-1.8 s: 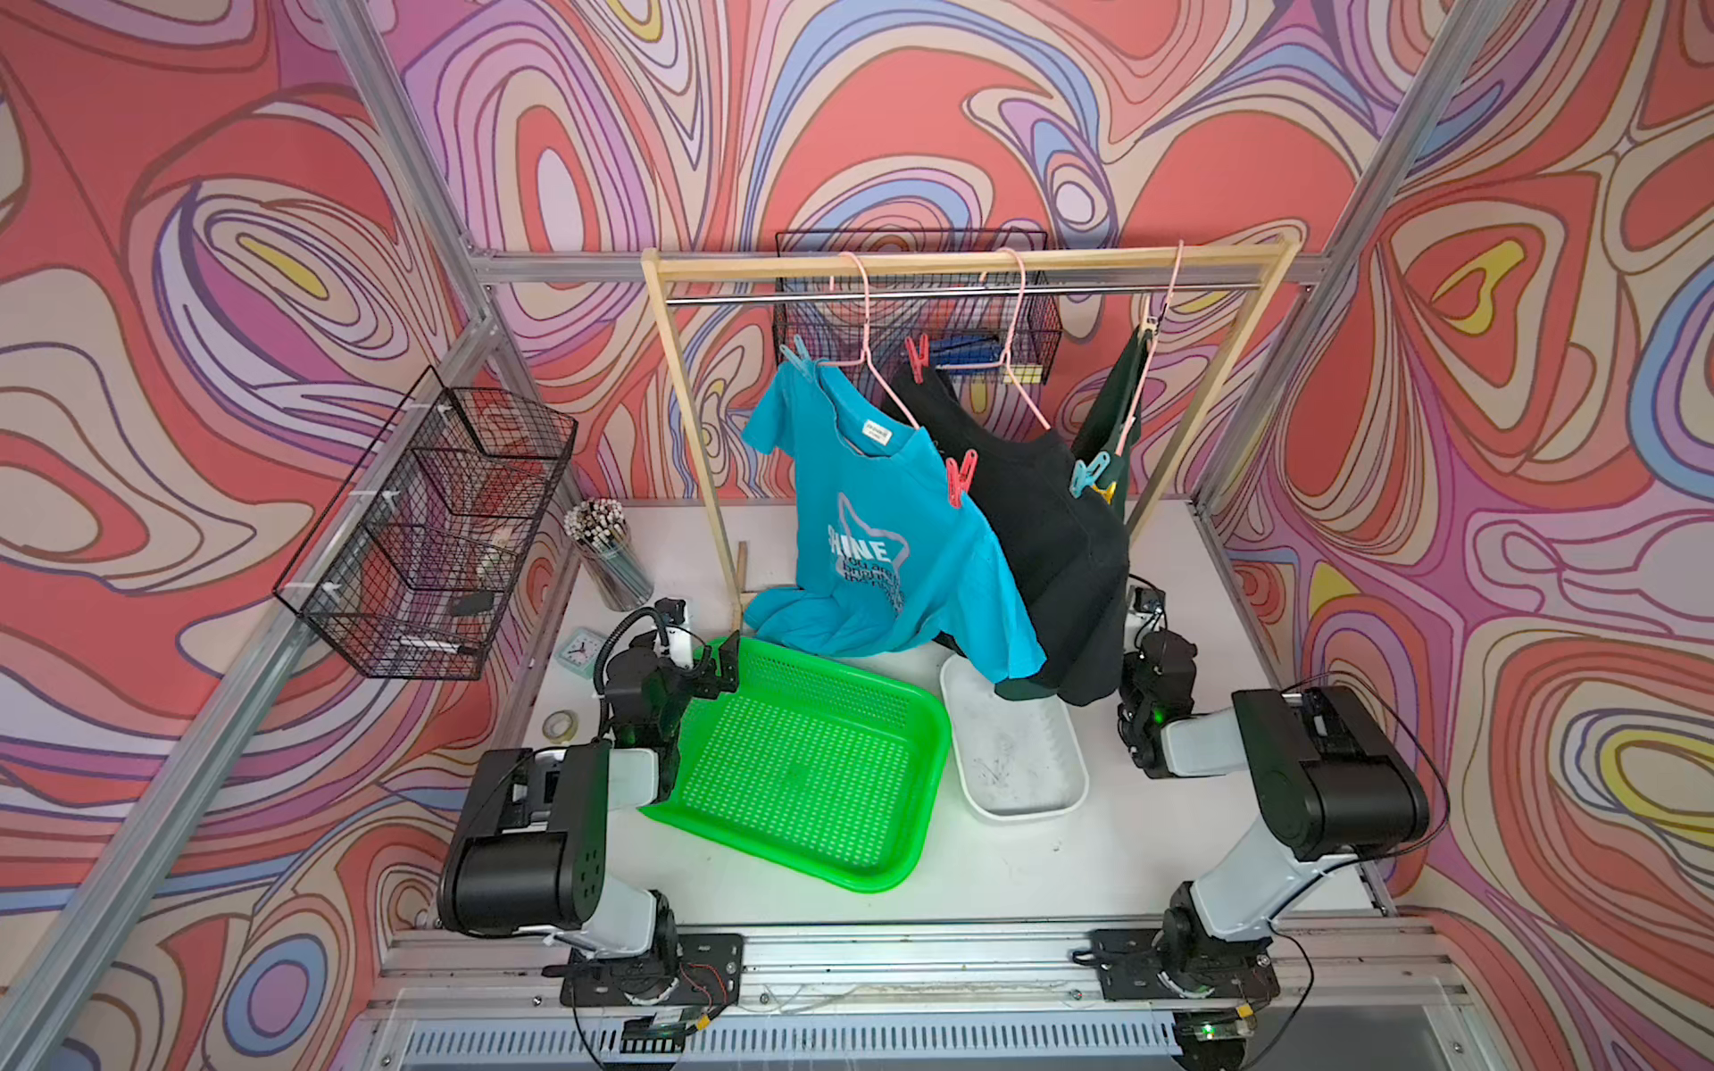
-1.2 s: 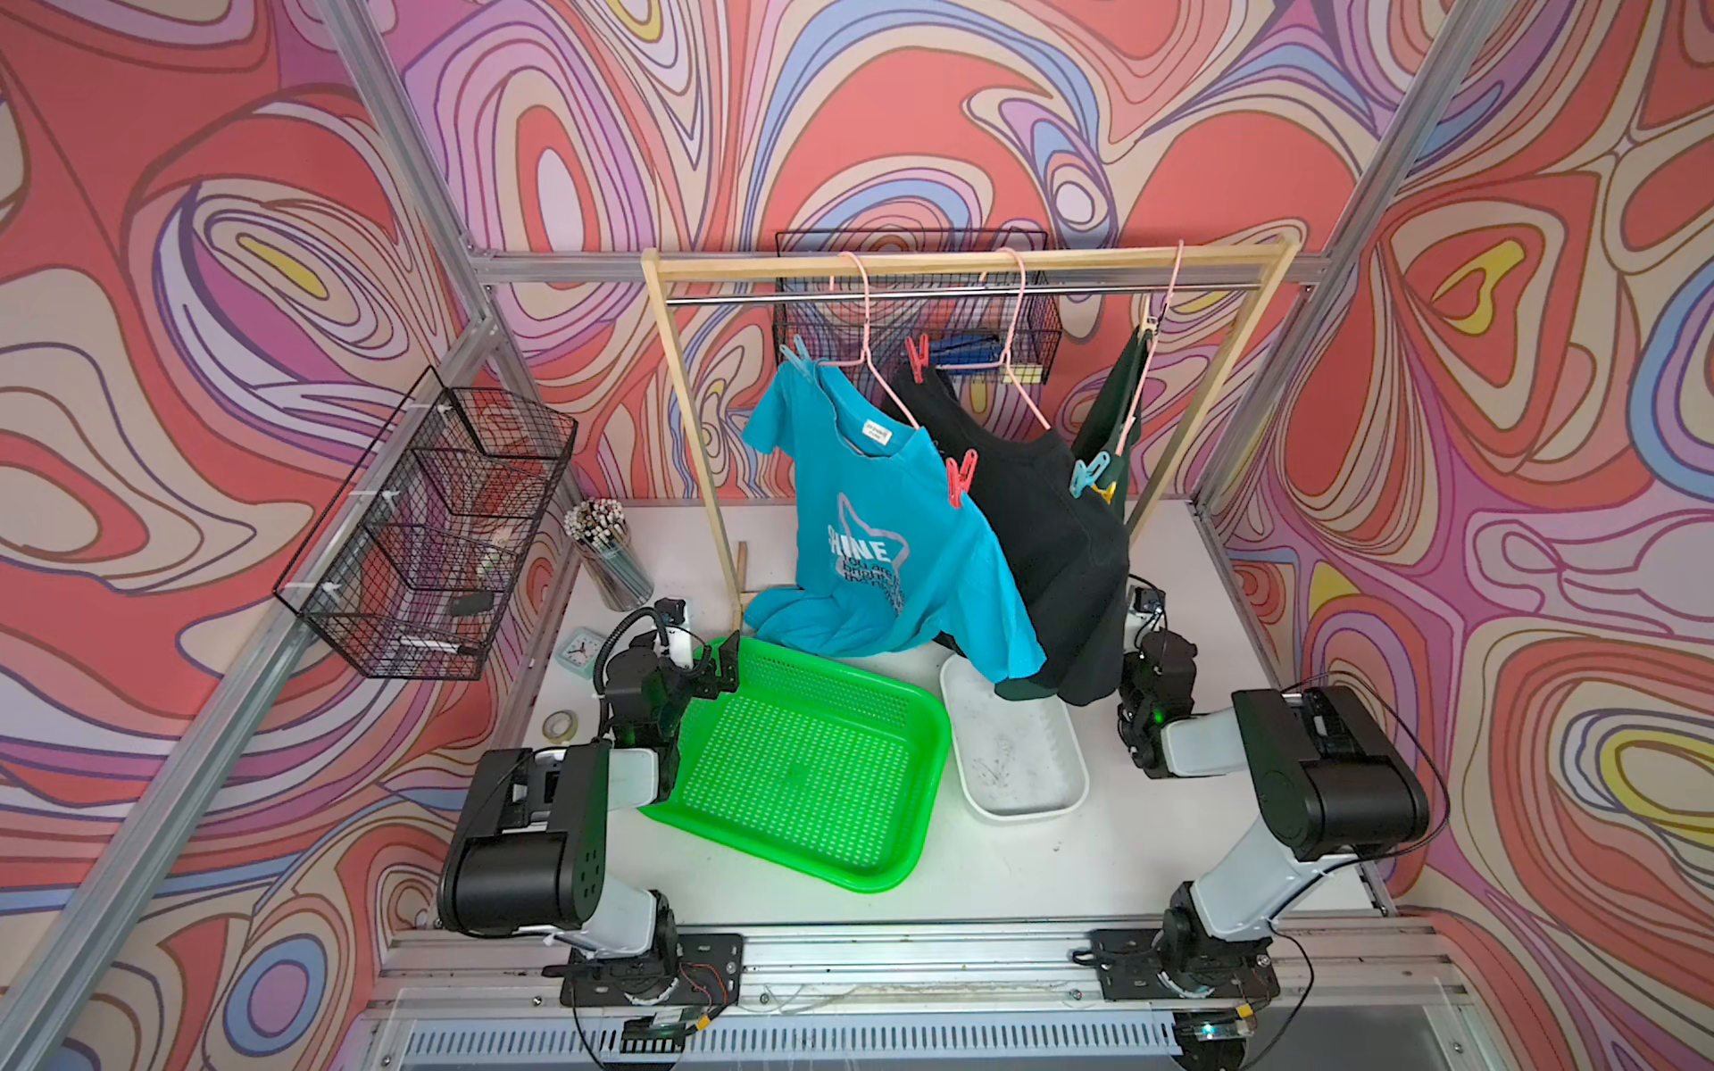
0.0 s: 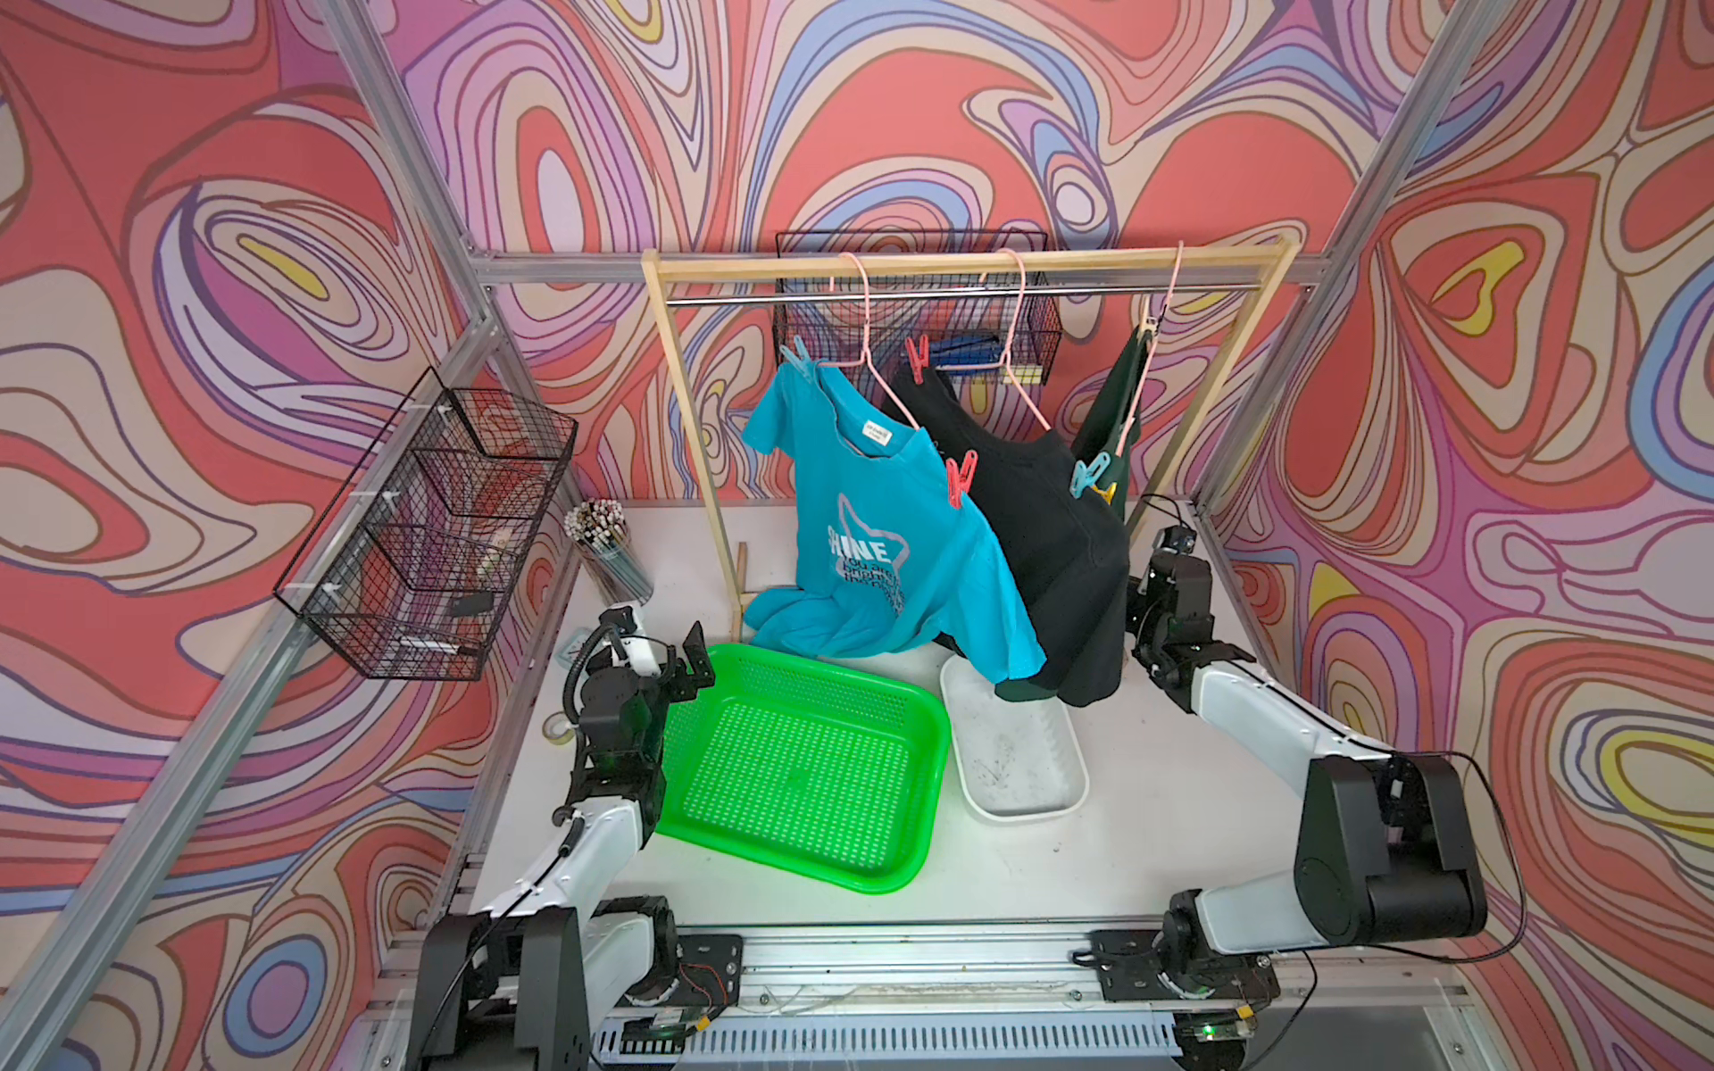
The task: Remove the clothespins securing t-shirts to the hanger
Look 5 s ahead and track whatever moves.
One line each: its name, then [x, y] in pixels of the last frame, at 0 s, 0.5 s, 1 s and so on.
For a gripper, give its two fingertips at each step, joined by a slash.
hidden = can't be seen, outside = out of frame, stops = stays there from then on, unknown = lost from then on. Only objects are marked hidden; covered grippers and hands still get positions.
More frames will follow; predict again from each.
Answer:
robot's left gripper: [631, 634]/[699, 624] [629, 597]/[696, 577] [666, 621]/[729, 603] [688, 623]/[747, 609] [686, 628]/[746, 618] [687, 632]/[748, 621] [685, 640]/[746, 627] stops
robot's right gripper: [1097, 576]/[1160, 596] [1132, 564]/[1201, 591] [1159, 541]/[1235, 567] [1158, 530]/[1232, 552] [1177, 502]/[1251, 514] [1135, 473]/[1189, 480] [1016, 451]/[1070, 432] [935, 508]/[995, 485] [950, 519]/[996, 505] [952, 519]/[977, 512] [954, 514]/[958, 513]

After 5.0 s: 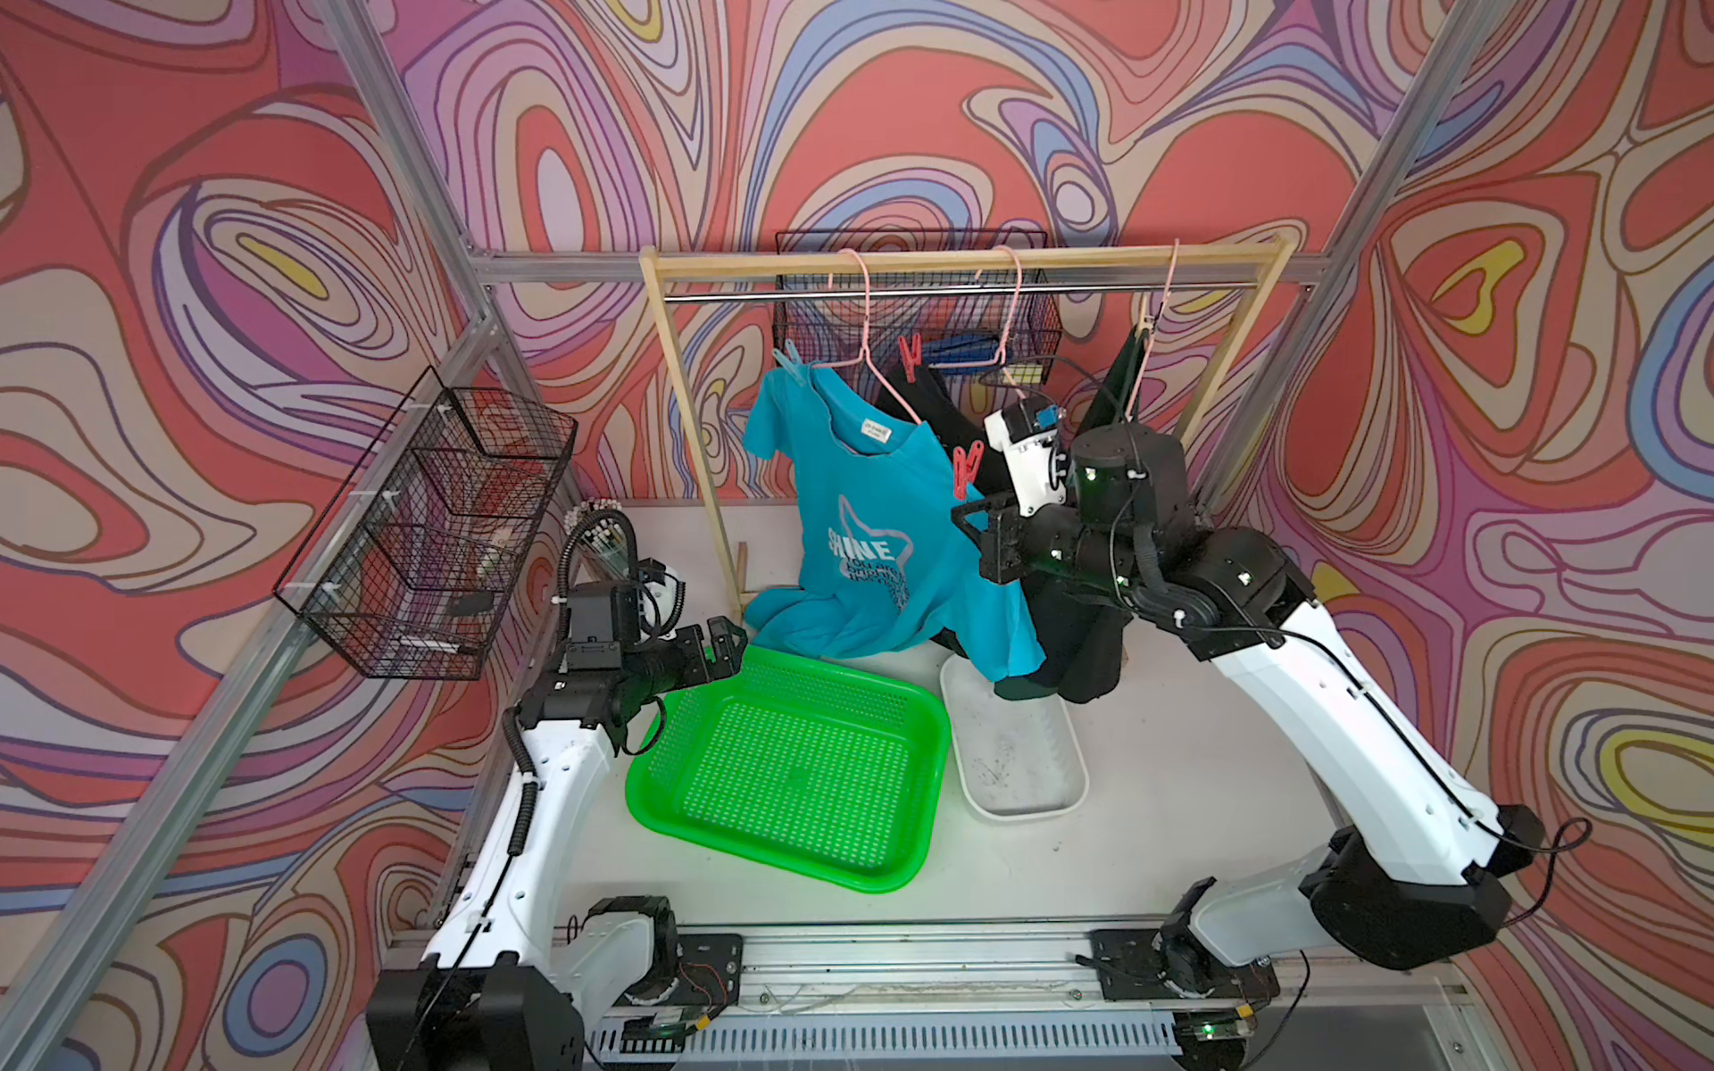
teal t-shirt: [886, 527] [875, 514] [865, 501] [874, 534] [892, 565] [873, 519] [852, 442] [833, 448] [836, 514] [824, 560] [823, 609]
pink hanger: [873, 380] [867, 352] [861, 324] [853, 372] [846, 420] [852, 364] [881, 228] [879, 214] [868, 284] [833, 364] [815, 448]
red clothespin: [967, 471] [973, 451] [979, 430] [979, 467] [988, 509] [1023, 479] [1090, 407] [1098, 403] [1074, 450] [1020, 492] [984, 542]
light blue clothespin: [790, 361] [771, 333] [751, 305] [743, 359] [734, 410] [710, 335] [683, 163] [666, 138] [669, 230] [656, 330] [660, 427]
robot's left gripper: [685, 651]/[746, 637] [685, 654]/[746, 639] [685, 655]/[746, 640] [683, 657]/[745, 642] [682, 659]/[744, 643] [680, 659]/[742, 643] [677, 659]/[739, 643] [674, 658]/[737, 641] [680, 669]/[744, 660] [687, 682]/[749, 674] [677, 671]/[740, 661]
robot's right gripper: [954, 514]/[958, 513] [944, 475]/[947, 474] [951, 468]/[954, 467] [969, 516]/[972, 514] [974, 556]/[977, 553] [1000, 527]/[1003, 525] [1045, 461]/[1047, 457] [1048, 433]/[1050, 429] [1034, 501]/[1035, 497] [986, 543]/[987, 540] [968, 593]/[969, 590]

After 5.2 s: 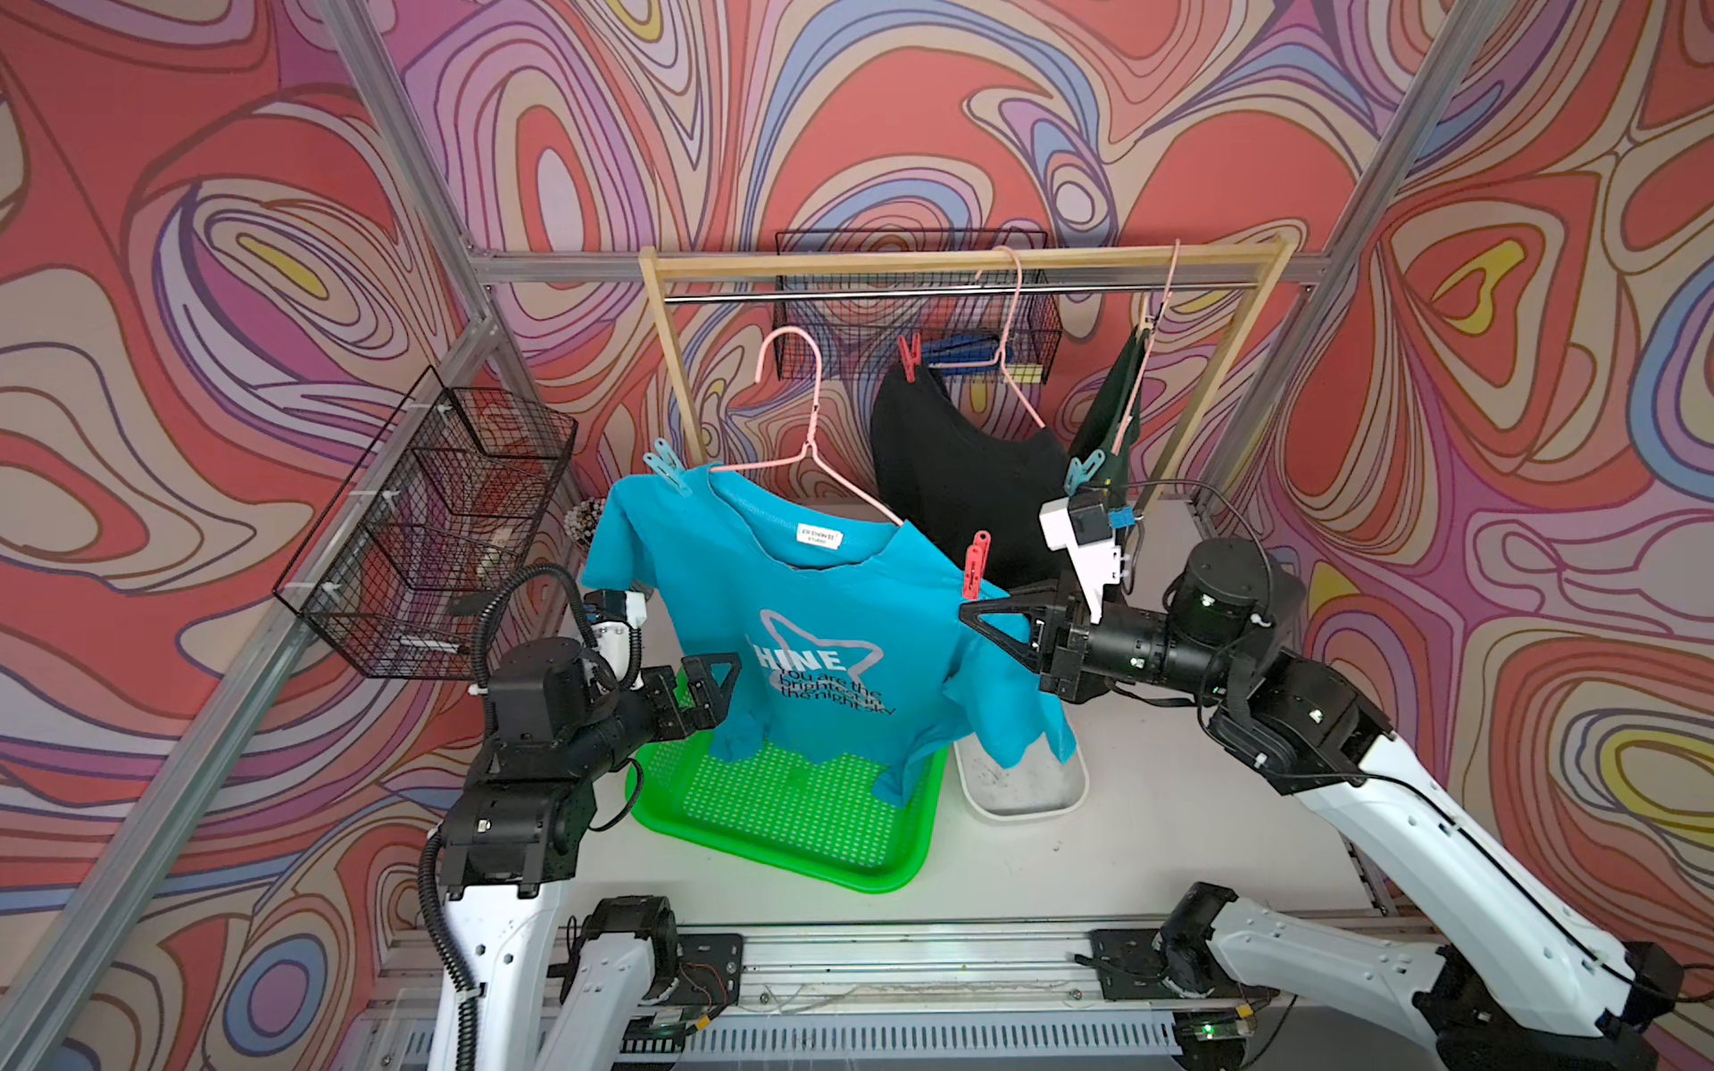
teal t-shirt: [825, 629] [833, 661] [822, 692] [814, 723] [811, 725] [809, 724] [809, 720] [811, 736] [814, 754] [814, 768] [814, 768]
pink hanger: [811, 482] [804, 530] [776, 577] [750, 624] [747, 629] [746, 633] [750, 635] [757, 652] [758, 673] [755, 693] [755, 693]
red clothespin: [975, 565] [948, 597] [913, 628] [878, 659] [875, 663] [875, 662] [881, 648] [886, 675] [886, 714] [881, 747] [881, 747]
light blue clothespin: [667, 466] [678, 530] hidden hidden hidden hidden hidden hidden hidden hidden hidden
robot's left gripper: [676, 671]/[739, 659] [677, 662]/[739, 651] [682, 636]/[740, 626] [695, 611]/[742, 600] [710, 588]/[741, 580] [728, 580]/[736, 578] [730, 586]/[732, 586] [740, 601]/[742, 601] [749, 627]/[751, 628] [750, 647]/[752, 648] [746, 646]/[749, 647]
robot's right gripper: [960, 610]/[961, 607] [939, 640]/[940, 638] [898, 683]/[899, 681] [882, 700]/[884, 698] [880, 703]/[882, 701] [878, 706]/[880, 703] [872, 709]/[882, 693] [883, 720]/[909, 686] [886, 691]/[923, 644] [858, 707]/[889, 667] [866, 719]/[889, 685]

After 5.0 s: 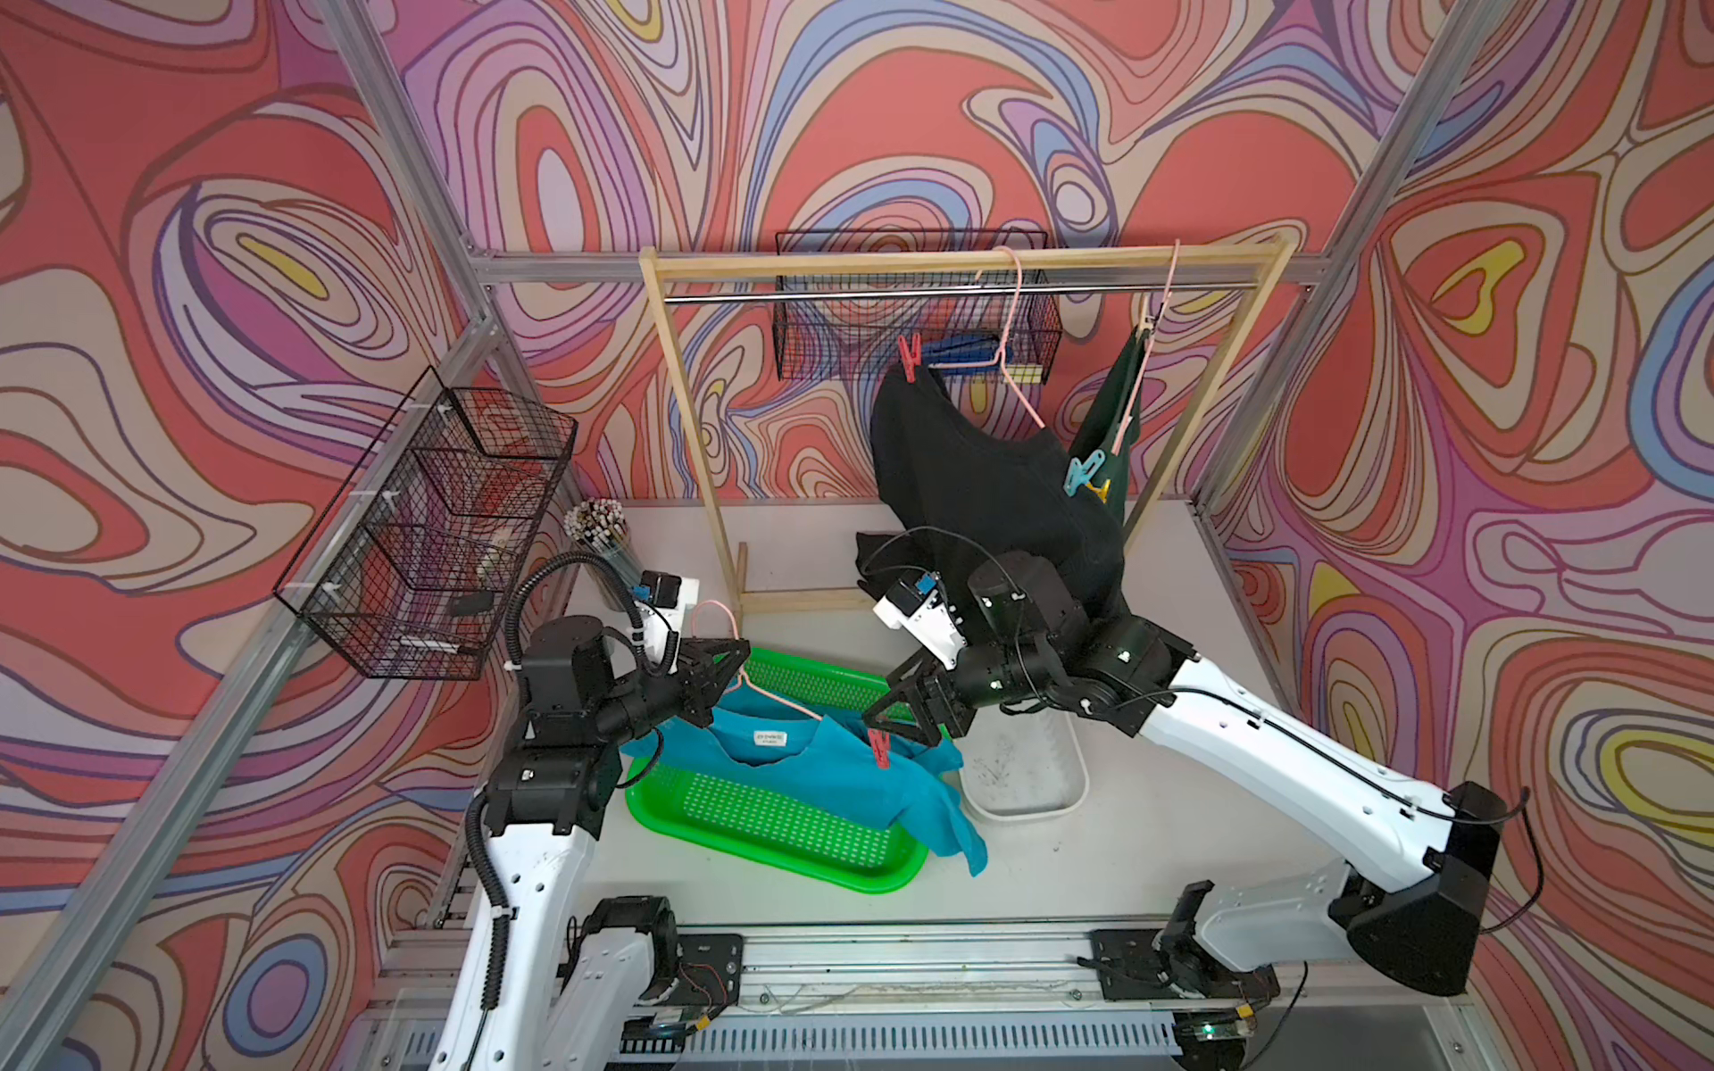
red clothespin: [881, 747] [881, 747] [881, 747] [882, 742] [891, 716] [930, 684] hidden hidden hidden [1002, 720] [1002, 720]
robot's right gripper: [866, 719]/[889, 685] [863, 738]/[884, 708] [866, 742]/[881, 721] [869, 734]/[876, 724] [880, 697]/[887, 689] [916, 662]/[925, 657] [979, 657]/[994, 652] [975, 683]/[1010, 669] [941, 688]/[982, 667] [900, 681]/[934, 655] [853, 657]/[883, 630]

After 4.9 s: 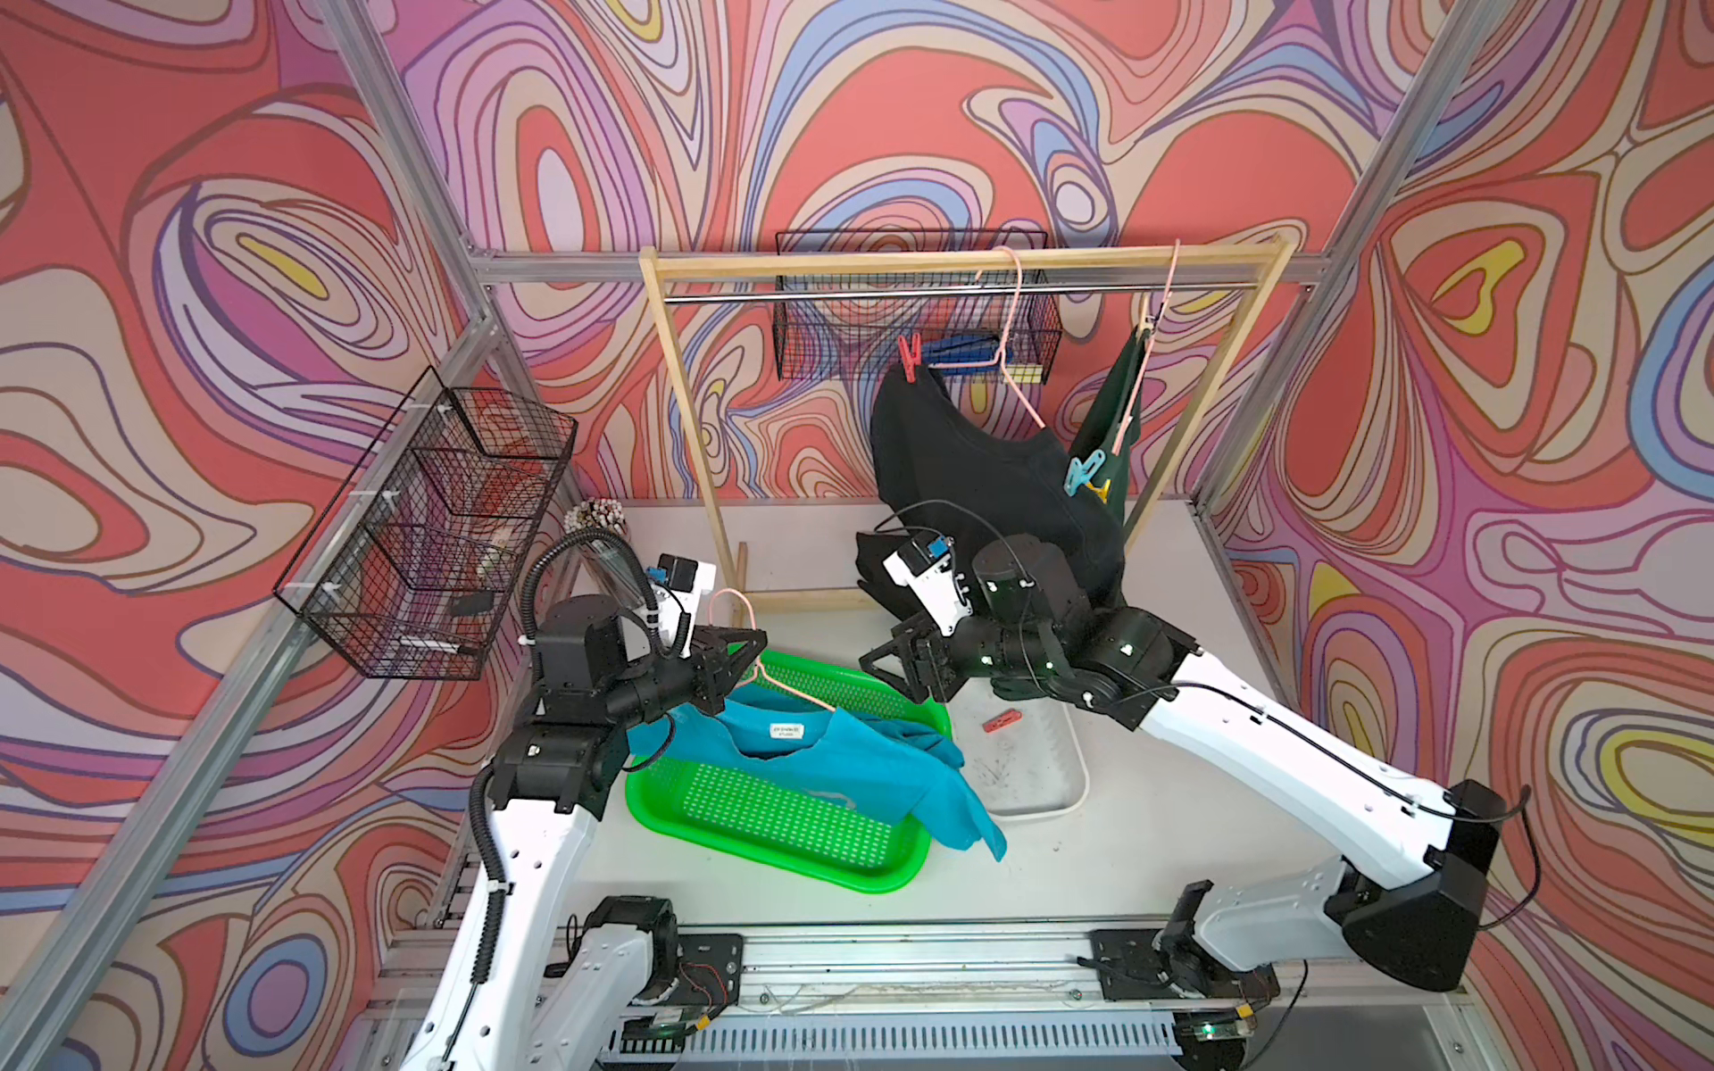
pink hanger: [774, 683] [789, 690] [797, 692] [806, 685] [811, 680] [814, 685] [823, 682] [829, 687] [831, 703] [833, 716] [833, 723]
robot's left gripper: [764, 637]/[766, 638] [794, 644]/[796, 645] [804, 647]/[806, 648] [808, 631]/[810, 632] [808, 629]/[811, 630] [763, 631]/[823, 642] [681, 685]/[750, 652] [690, 704]/[747, 647] [696, 720]/[735, 649] [715, 727]/[738, 657] [714, 730]/[728, 670]
robot's right gripper: [863, 663]/[893, 636] [832, 649]/[858, 623] [821, 661]/[839, 640] [818, 685]/[831, 669] [805, 697]/[806, 695] [808, 701]/[810, 700] [822, 698]/[824, 696] [830, 700]/[831, 697] [832, 714]/[833, 711] [832, 722]/[833, 719] [837, 730]/[839, 727]

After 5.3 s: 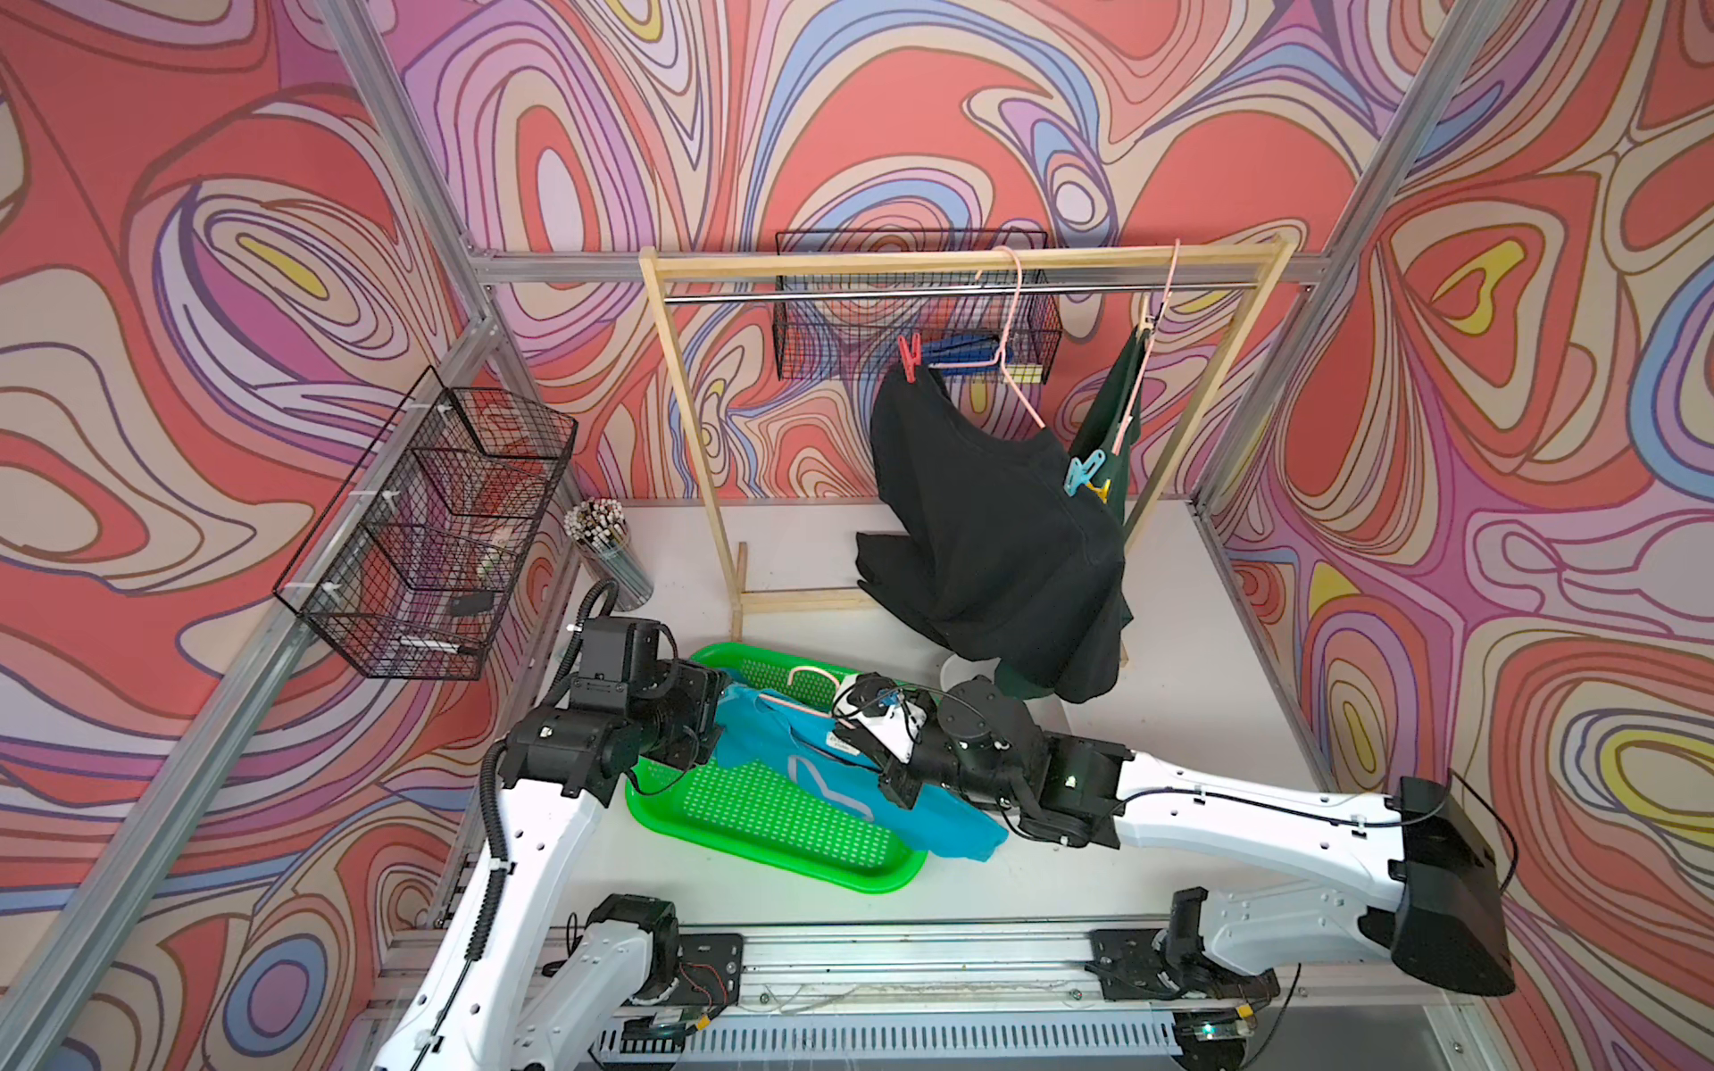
pink hanger: [833, 726] [833, 726] [833, 726] [833, 726] [825, 728] [804, 715] [794, 698] [811, 691] [836, 699] stops
light blue clothespin: [734, 693] [734, 693] [733, 693] [731, 693] [726, 693] [710, 683] [696, 673] [707, 668] [726, 664] [804, 669] hidden
robot's left gripper: [721, 725]/[730, 679] [723, 715]/[729, 680] [721, 713]/[726, 679] [721, 700]/[722, 688] [717, 702]/[718, 691] [706, 687]/[708, 676] [682, 672]/[686, 662] [696, 674]/[701, 665] [715, 669]/[720, 660] [816, 670]/[823, 663] [935, 658]/[943, 653]
robot's right gripper: [836, 732]/[837, 729] [836, 732]/[837, 729] [837, 731]/[839, 728] [836, 733]/[838, 730] [834, 743]/[836, 740] [804, 725]/[806, 722] [794, 709]/[796, 707] [799, 726]/[821, 701] [831, 712]/[871, 673] [893, 679]/[948, 636] [965, 659]/[1033, 622]

